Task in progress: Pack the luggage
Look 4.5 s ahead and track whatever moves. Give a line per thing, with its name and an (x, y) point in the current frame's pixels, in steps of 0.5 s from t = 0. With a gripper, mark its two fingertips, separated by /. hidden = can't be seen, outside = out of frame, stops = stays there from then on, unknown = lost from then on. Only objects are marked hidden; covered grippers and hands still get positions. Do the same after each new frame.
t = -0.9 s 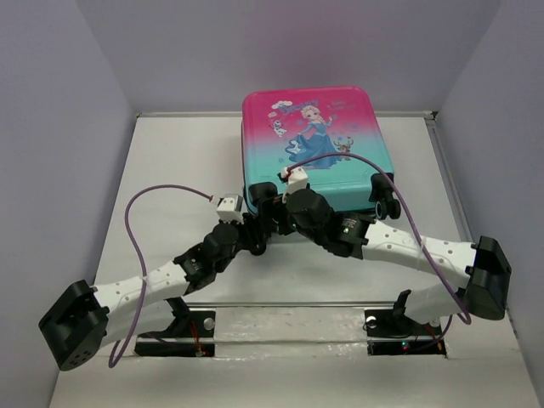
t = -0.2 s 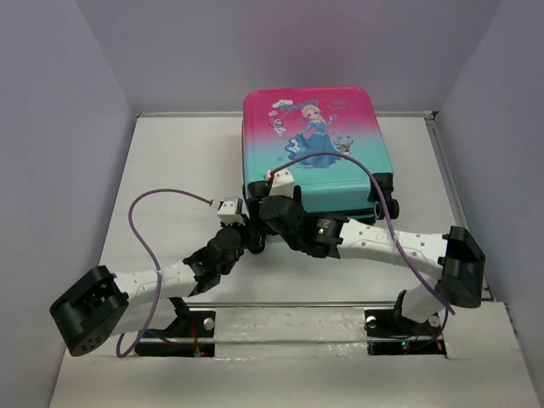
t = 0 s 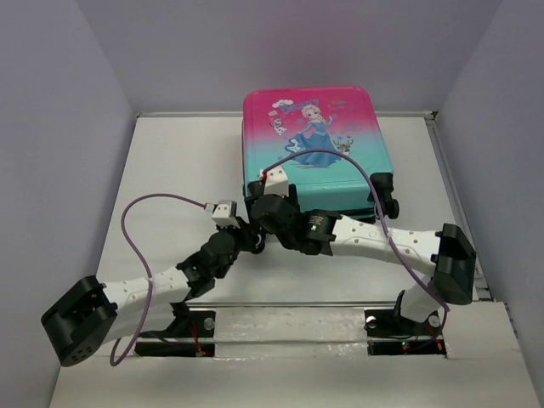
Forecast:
pink and teal suitcase: (316, 157) (318, 157) (322, 159) (321, 159) (323, 162) (326, 163) (326, 162) (326, 160) (303, 167) (292, 171)
robot's left gripper: (257, 222)/(257, 222) (252, 222)/(252, 222) (220, 203)/(220, 203) (235, 220)/(240, 220) (249, 227)/(260, 230) (271, 227)/(279, 231) (274, 227)/(274, 227) (263, 208)/(263, 208) (157, 175)/(178, 165) (157, 179)/(185, 175)
robot's right gripper: (256, 212)/(281, 204) (263, 214)/(282, 207) (292, 230)/(310, 220) (274, 229)/(292, 218) (293, 235)/(311, 225) (297, 236)/(314, 226) (299, 234)/(317, 224) (291, 235)/(308, 225) (221, 222)/(237, 211) (279, 197)/(306, 177)

